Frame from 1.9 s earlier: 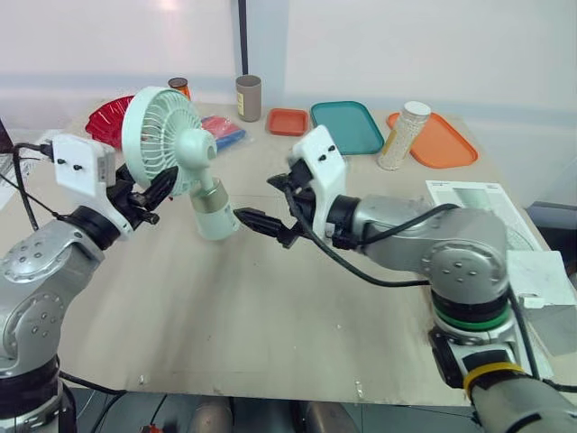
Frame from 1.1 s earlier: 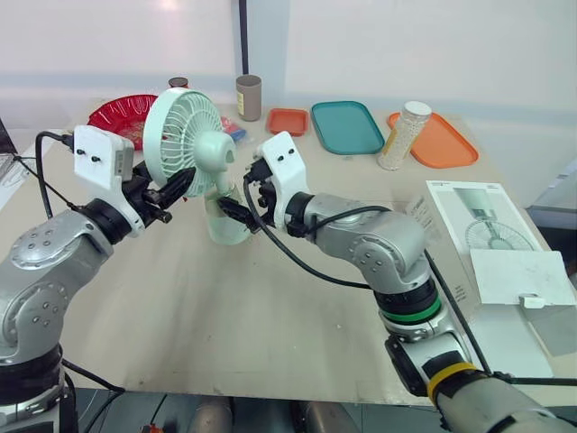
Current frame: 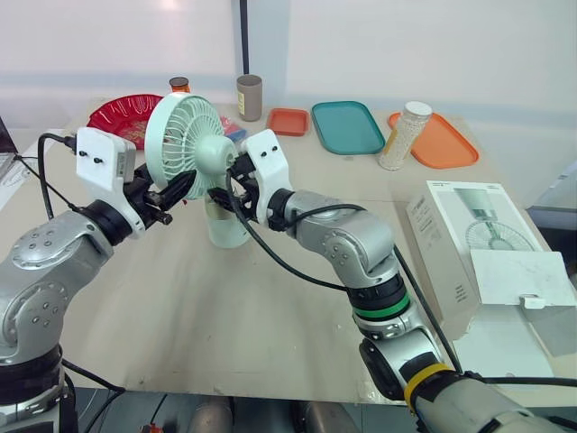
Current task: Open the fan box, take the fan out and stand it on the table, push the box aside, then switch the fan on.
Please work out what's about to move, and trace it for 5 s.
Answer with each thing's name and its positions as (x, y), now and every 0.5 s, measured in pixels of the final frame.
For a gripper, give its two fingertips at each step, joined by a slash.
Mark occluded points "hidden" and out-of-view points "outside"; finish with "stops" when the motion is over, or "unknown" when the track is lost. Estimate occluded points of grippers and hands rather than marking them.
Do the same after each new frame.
mint green desk fan: (197, 165) (197, 166) (197, 167) (197, 170) (197, 171) (196, 171) (196, 171) (196, 172) (197, 177) (201, 179) (211, 180)
left gripper: (197, 170)/(164, 155) (197, 171)/(164, 156) (197, 172)/(165, 157) (197, 175)/(165, 161) (196, 176)/(164, 161) (195, 175)/(164, 161) (195, 175)/(164, 161) (195, 176)/(164, 161) (193, 174)/(154, 155) (161, 180)/(115, 158) (142, 204)/(99, 179)
right gripper: (207, 190)/(226, 170) (206, 191)/(223, 171) (204, 190)/(220, 171) (204, 191)/(219, 173) (203, 191)/(217, 173) (201, 190)/(216, 172) (204, 189)/(215, 175) (208, 187)/(215, 179) (211, 191)/(216, 183) (215, 192)/(220, 185) (225, 196)/(231, 188)

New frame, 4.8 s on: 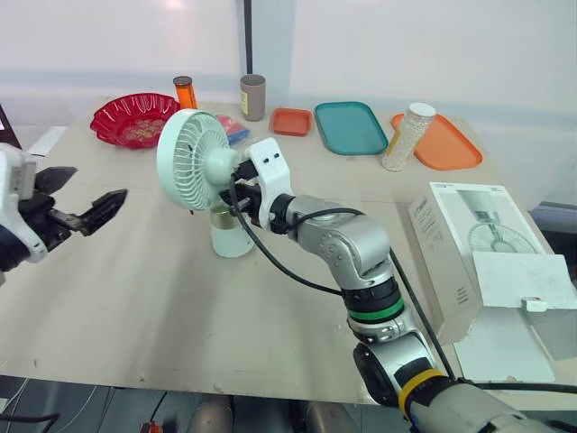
mint green desk fan: (206, 179) (219, 181) (234, 193) (237, 219) (244, 233) (246, 235) (247, 234) stops
left gripper: (127, 189)/(78, 169) (164, 225)/(132, 195) (196, 255)/(179, 216) (212, 275)/(204, 232) (226, 279)/(221, 237) (232, 278)/(228, 247) (236, 263)/(235, 254) (241, 261)/(241, 257) (243, 263)/(243, 259) stops
right gripper: (219, 193)/(225, 186) (234, 200)/(240, 192) (251, 214)/(256, 205) (252, 240)/(257, 229) (258, 253)/(263, 241) stops

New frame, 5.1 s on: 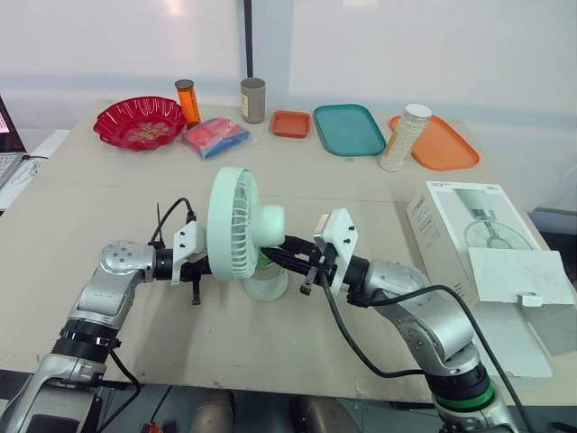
mint green desk fan: (245, 230) (245, 230) (249, 232) (254, 235) (264, 221) (271, 201) (269, 202) (263, 205) (261, 207) (269, 202) (271, 204)
left gripper: (246, 265)/(246, 262) (246, 265)/(246, 262) (230, 265)/(230, 262) (207, 279)/(207, 275) (196, 272)/(195, 270) (209, 276)/(208, 273) (213, 276)/(212, 273) (214, 277)/(213, 274) (216, 278)/(215, 275) stops
right gripper: (260, 249)/(265, 238) (260, 249)/(265, 238) (262, 251)/(268, 240) (265, 254)/(270, 243) (276, 241)/(282, 230) (282, 221)/(288, 211) (279, 221)/(285, 211) (275, 223)/(280, 213) (273, 225)/(279, 214) (265, 244)/(285, 212) (265, 246)/(288, 213)

